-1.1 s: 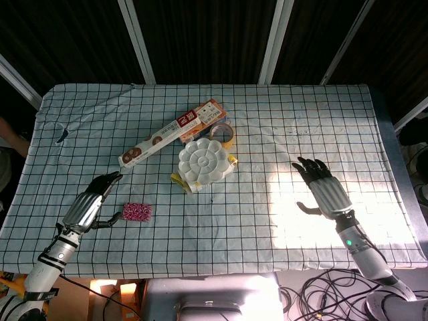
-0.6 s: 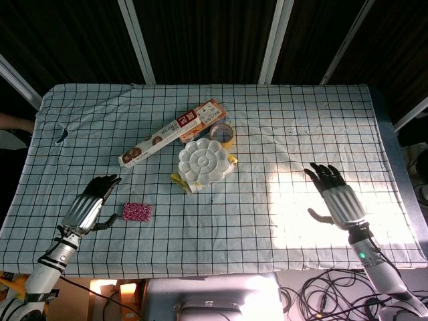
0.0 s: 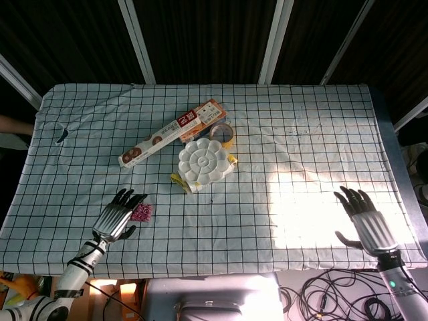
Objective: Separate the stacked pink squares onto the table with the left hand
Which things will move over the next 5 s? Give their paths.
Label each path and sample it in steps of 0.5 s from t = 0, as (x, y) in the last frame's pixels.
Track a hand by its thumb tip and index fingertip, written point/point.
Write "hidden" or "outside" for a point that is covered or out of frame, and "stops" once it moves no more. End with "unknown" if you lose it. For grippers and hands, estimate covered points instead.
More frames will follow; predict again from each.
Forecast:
pink patterned square: (137, 212) (137, 212) (137, 212) (137, 212) (138, 211) (127, 207) (105, 205) (103, 208) stops
left robot hand: (134, 226)/(147, 195) (135, 225)/(146, 198) (133, 224)/(144, 202) (134, 222)/(143, 203) (135, 220)/(144, 201) (125, 217)/(132, 197) (104, 215)/(110, 193) (109, 220)/(115, 187) (129, 222)/(139, 190) (135, 224)/(145, 196) (135, 222)/(142, 203)
right robot hand: (336, 232)/(334, 192) (339, 234)/(336, 195) (339, 237)/(336, 197) (339, 237)/(336, 198) (341, 238)/(337, 198) (341, 239)/(338, 199) (340, 239)/(337, 200) stops

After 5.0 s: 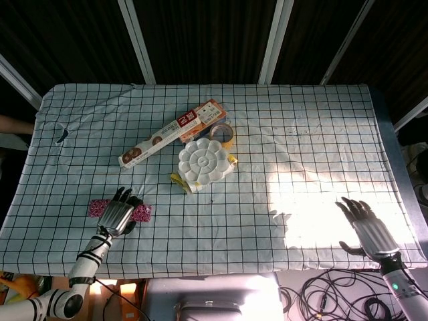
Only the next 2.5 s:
pink patterned square: (138, 212) (139, 212) (138, 212) (129, 210) (99, 218) (100, 235)
left robot hand: (135, 222)/(142, 203) (135, 222)/(143, 203) (135, 222)/(141, 202) (125, 220)/(131, 199) (96, 229)/(99, 207) (96, 245)/(101, 219)

